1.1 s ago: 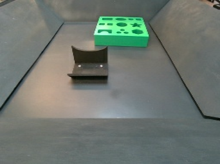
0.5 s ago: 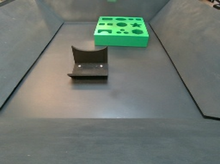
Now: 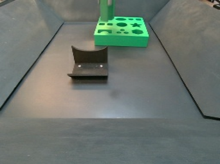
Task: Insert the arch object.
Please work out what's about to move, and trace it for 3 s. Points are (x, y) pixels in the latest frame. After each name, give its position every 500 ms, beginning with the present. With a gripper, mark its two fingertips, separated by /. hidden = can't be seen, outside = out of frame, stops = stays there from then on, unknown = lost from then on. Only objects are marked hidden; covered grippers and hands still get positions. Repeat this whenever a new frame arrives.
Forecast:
green arch peg: (107, 7) (103, 16) (104, 16) (104, 16) (104, 18) (105, 20) (103, 26)
robot gripper: (110, 5)/(99, 4) (104, 15)/(95, 12) (102, 14)/(97, 12) (99, 14)/(97, 12) (98, 17)/(98, 14) (99, 19)/(99, 16) (98, 26)/(98, 23)

